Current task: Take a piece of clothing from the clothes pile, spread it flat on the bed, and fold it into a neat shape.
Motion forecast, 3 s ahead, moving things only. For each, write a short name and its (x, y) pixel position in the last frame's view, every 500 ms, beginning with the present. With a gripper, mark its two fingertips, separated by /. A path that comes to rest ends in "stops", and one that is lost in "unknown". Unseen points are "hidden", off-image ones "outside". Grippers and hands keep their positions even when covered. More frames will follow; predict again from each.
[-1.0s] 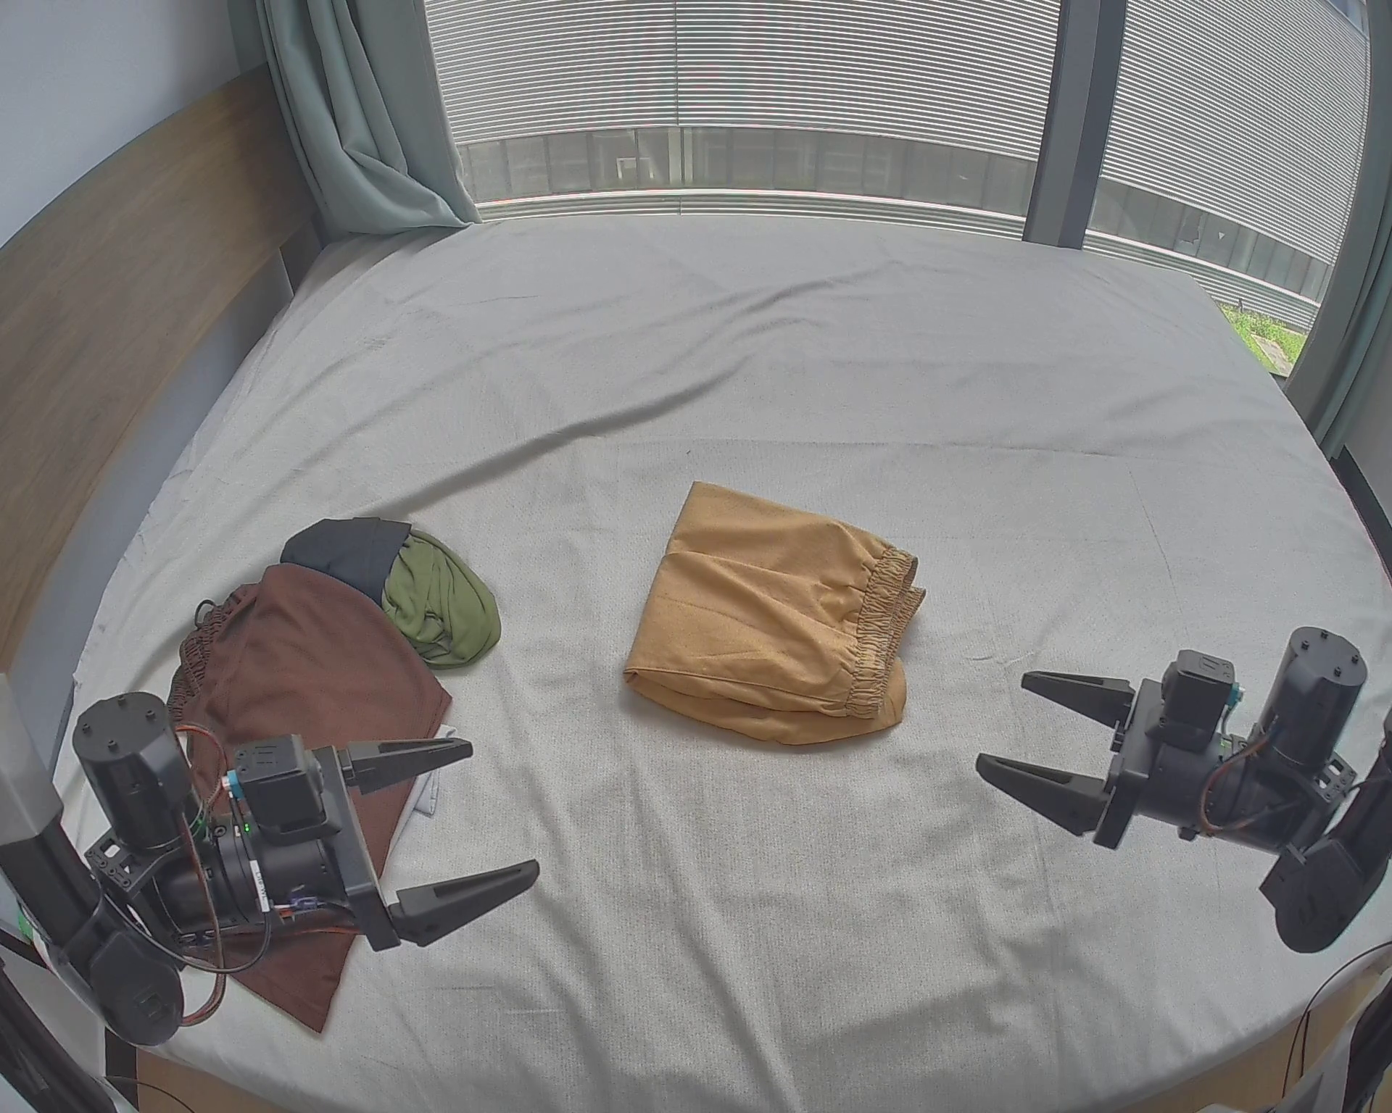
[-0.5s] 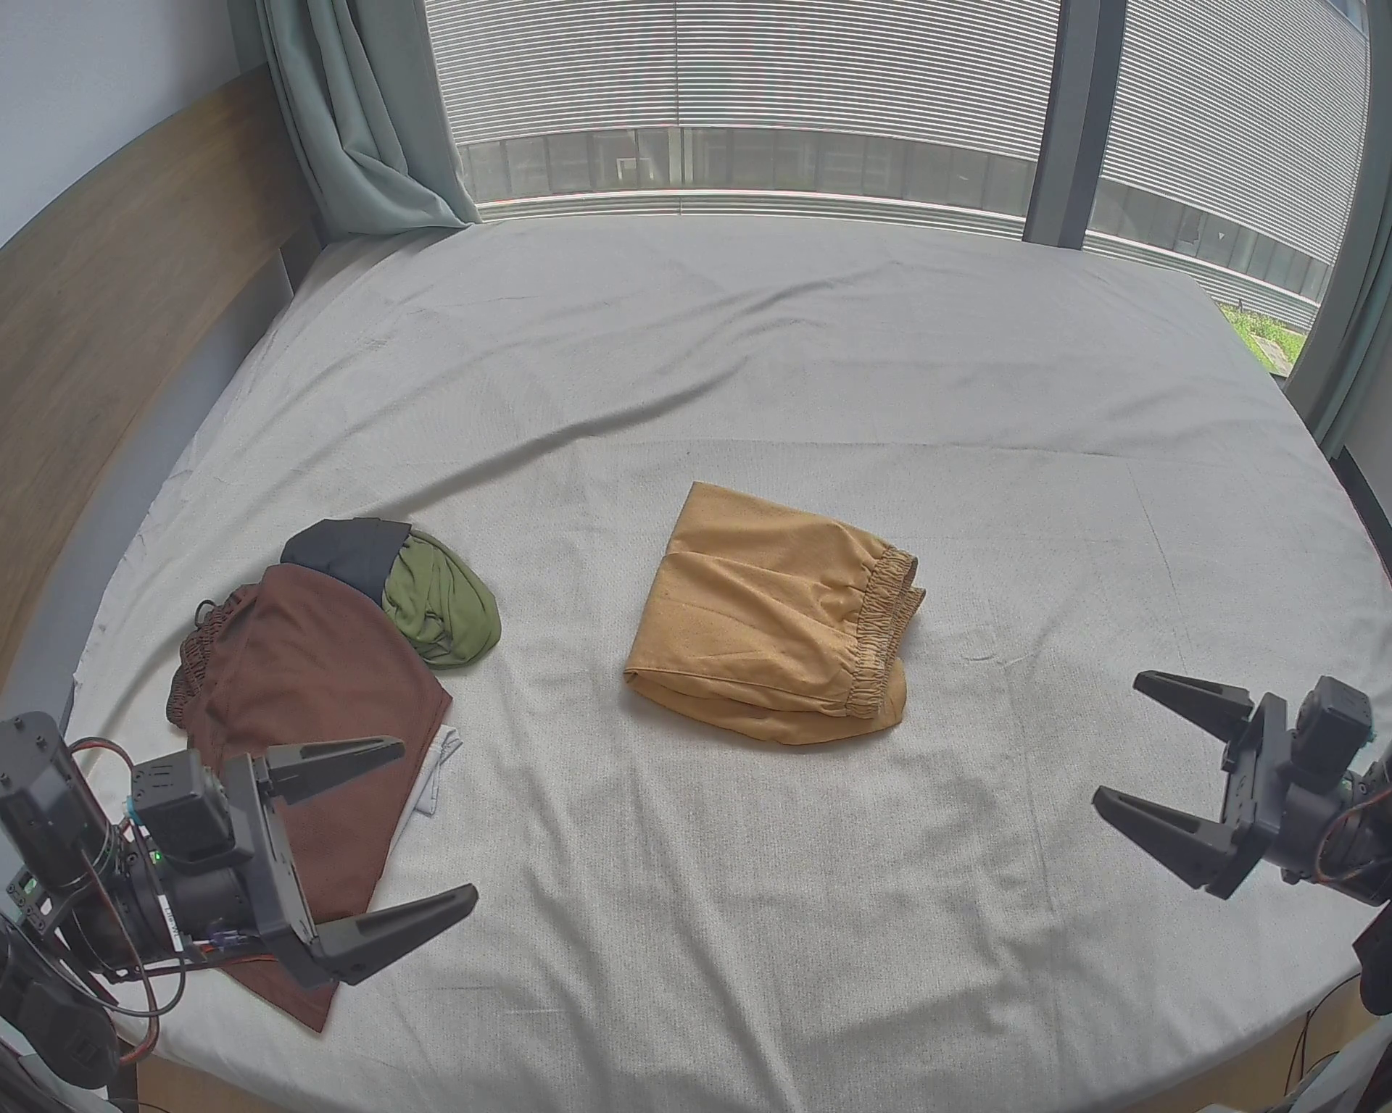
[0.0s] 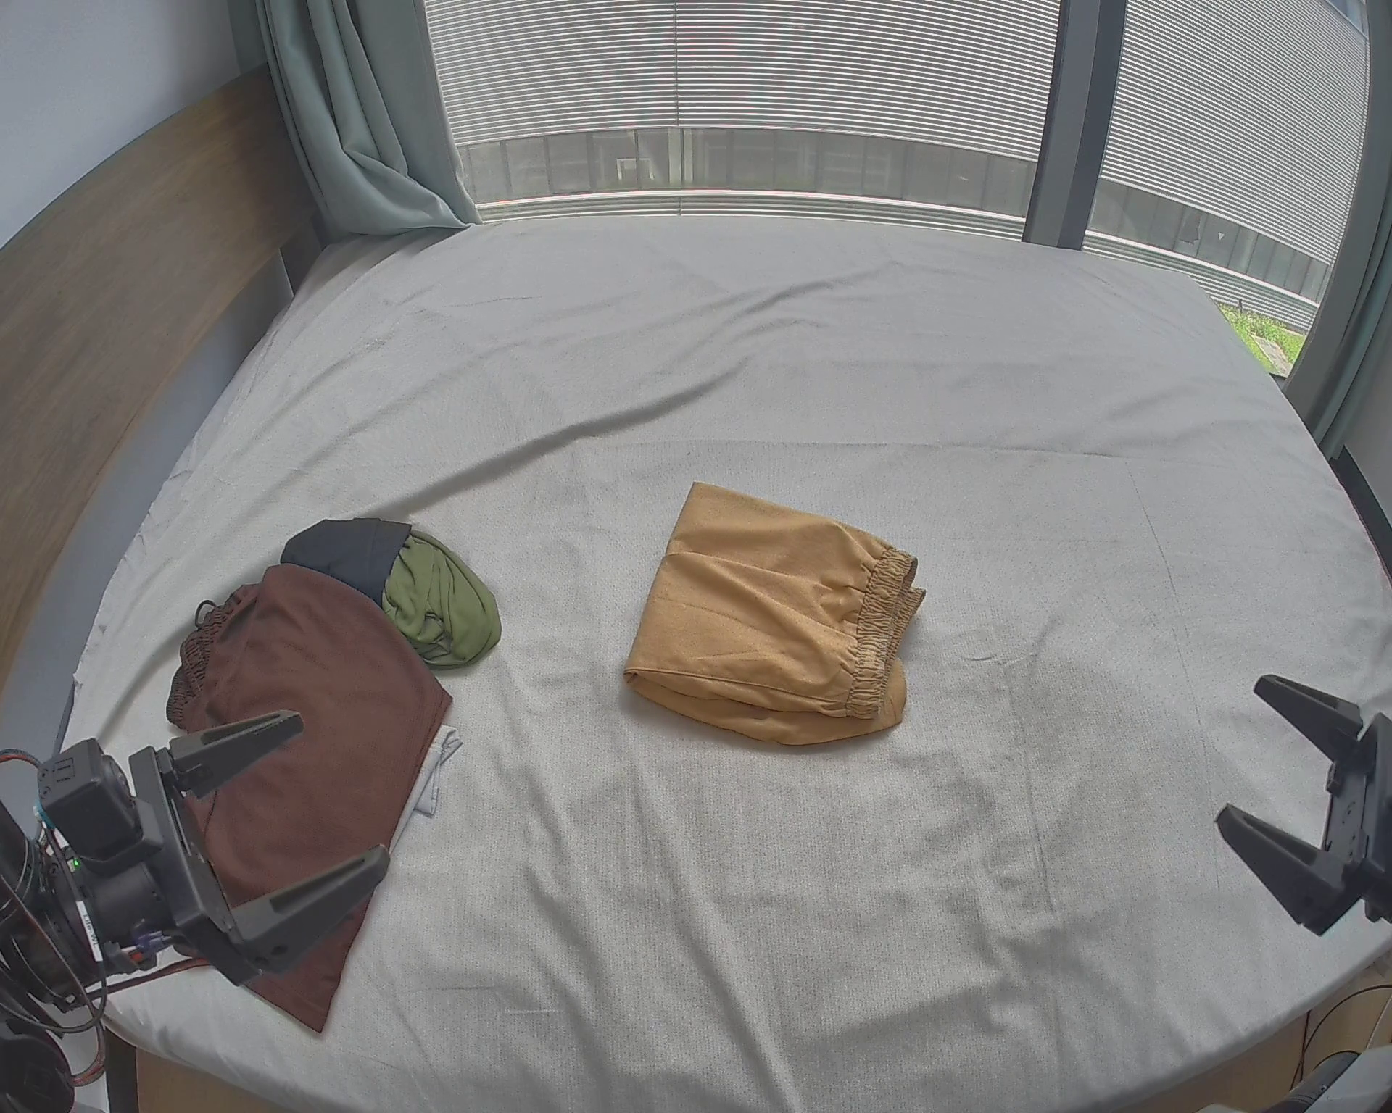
robot's left gripper: (297, 726)/(377, 855) (247, 811)/(326, 960) (177, 930)/(255, 1101) (96, 916)/(182, 1028) (66, 933)/(167, 992) stops
robot's right gripper: (1227, 811)/(1264, 684) (1289, 985)/(1332, 840) (1279, 1018)/(1345, 895) (1308, 938)/(1387, 868) (1312, 932)/(1390, 869) (1308, 936)/(1381, 882) (1307, 936)/(1381, 882)

